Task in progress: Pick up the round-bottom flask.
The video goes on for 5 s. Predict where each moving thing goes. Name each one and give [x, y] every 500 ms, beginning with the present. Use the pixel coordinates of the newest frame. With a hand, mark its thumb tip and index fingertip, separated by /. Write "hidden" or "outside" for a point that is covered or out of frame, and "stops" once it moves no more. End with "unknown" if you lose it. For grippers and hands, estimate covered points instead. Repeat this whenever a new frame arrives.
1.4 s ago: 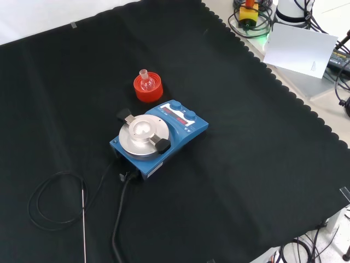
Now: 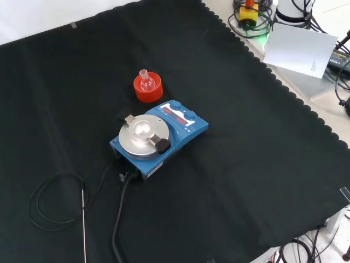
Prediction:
five-fingered robot hand: outside outside outside [142, 34]/[110, 31] [141, 46]/[111, 46] [143, 55]/[115, 56] [151, 58]/[123, 60] [156, 63]/[127, 64] [156, 67]/[127, 69] [156, 72]/[126, 75] [155, 74]/[127, 76]

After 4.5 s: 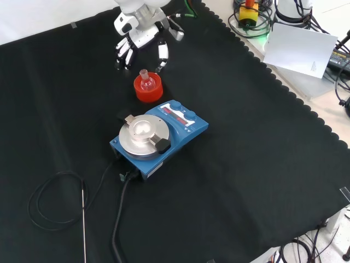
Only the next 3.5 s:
five-fingered robot hand: [156, 72]/[126, 75] [155, 74]/[127, 76] [154, 75]/[127, 77] [154, 77]/[129, 77] [153, 77]/[132, 75] [152, 77]/[132, 75] [152, 75]/[133, 73] [151, 72]/[132, 69]

